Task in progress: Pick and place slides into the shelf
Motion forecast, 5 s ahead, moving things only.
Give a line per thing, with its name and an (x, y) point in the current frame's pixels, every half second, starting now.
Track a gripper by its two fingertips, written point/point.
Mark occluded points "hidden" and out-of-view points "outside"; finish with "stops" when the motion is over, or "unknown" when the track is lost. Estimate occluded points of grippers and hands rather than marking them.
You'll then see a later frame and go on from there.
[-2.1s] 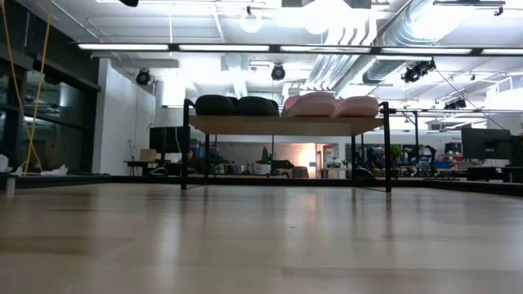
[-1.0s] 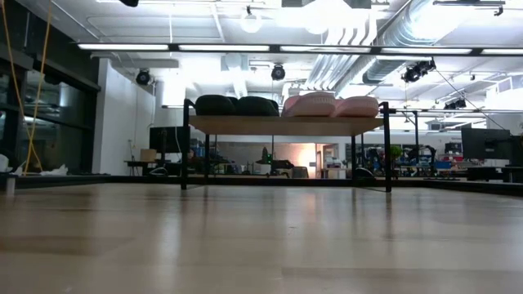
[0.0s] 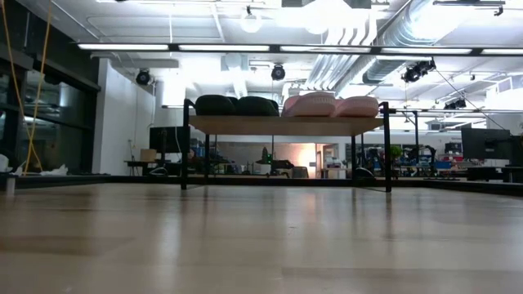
robot's left gripper: outside outside outside outside outside (109, 6)/outside (110, 12)/(97, 1) (111, 13)/(97, 2) (111, 13)/(97, 2) (113, 18)/(100, 8) (116, 35)/(104, 27)
robot's right gripper: outside outside outside outside outside outside outside outside outside/(425, 3) outside/(424, 4) (428, 23)/(416, 36)

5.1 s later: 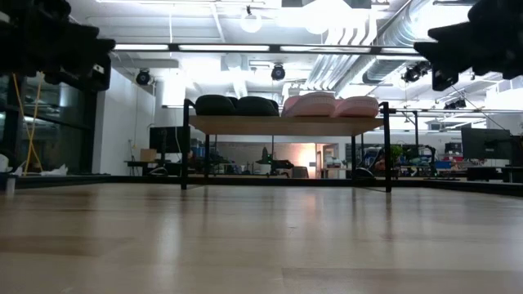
robot's left gripper: (118, 43)/(106, 35) (122, 55)/(111, 48) (124, 58)/(114, 51) stops
robot's right gripper: (427, 33)/(415, 45) (427, 67)/(415, 76) stops

